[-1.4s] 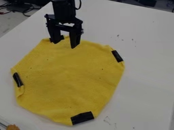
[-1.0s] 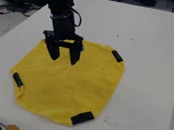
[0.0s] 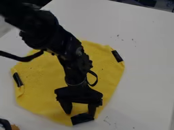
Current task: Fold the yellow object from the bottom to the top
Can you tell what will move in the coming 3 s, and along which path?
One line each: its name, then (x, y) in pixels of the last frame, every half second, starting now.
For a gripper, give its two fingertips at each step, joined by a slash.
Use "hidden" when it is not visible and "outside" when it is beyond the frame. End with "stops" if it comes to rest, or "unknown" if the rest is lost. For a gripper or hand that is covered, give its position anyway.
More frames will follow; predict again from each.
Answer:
yellow cloth with black tape: (68, 80) (68, 80) (69, 79) (70, 72) (69, 66) (67, 61) (66, 58)
black robot gripper: (68, 114)/(91, 118) (71, 115)/(92, 118) (78, 115)/(87, 115) (80, 92)/(84, 92) (70, 67)/(72, 67) (61, 54)/(64, 53) (55, 51)/(62, 49)

